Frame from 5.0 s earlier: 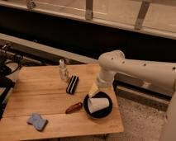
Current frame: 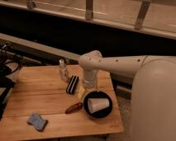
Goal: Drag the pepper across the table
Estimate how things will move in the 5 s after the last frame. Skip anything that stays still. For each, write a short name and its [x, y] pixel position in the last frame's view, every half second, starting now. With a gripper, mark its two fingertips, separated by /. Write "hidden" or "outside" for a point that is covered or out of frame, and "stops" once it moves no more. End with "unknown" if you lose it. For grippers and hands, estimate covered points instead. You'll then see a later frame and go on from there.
robot's right gripper: [80, 100]/[96, 92] [73, 102]/[87, 91] [65, 110]/[75, 94] [68, 108]/[78, 94] [69, 110]/[78, 95] [70, 110]/[79, 96] [69, 111]/[78, 95] [70, 112]/[79, 97] [73, 114]/[81, 100] [73, 114]/[81, 101] [75, 110]/[79, 105]

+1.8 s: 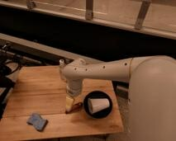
dark red pepper: [74, 108] [74, 108] [74, 107] [74, 107] [74, 107] [74, 106] [73, 106] [72, 106] [69, 106] [66, 107] [64, 107]
robot's right gripper: [68, 110]/[78, 95] [69, 110]/[78, 95] [70, 111]/[79, 96] [69, 111]/[78, 96] [72, 113]/[81, 99] [72, 115]/[81, 101] [74, 112]/[80, 103] [77, 108]/[78, 106] [76, 108]/[77, 106] [74, 108]/[75, 107] [73, 108]/[74, 107]

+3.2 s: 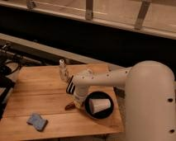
dark red pepper: [73, 106] [71, 106] [68, 107] [65, 107] [62, 107] [60, 108] [57, 108] [54, 109] [51, 109] [49, 110] [46, 110]
robot's right gripper: [75, 110]/[79, 105] [76, 108]/[77, 106] [76, 108]/[76, 106] [74, 108]/[75, 107] [73, 108]/[74, 107] [72, 108]/[73, 107] [72, 108]/[72, 107] [72, 108]/[72, 107] [65, 107]/[65, 106] [56, 109]/[56, 108] [56, 110]/[56, 108]

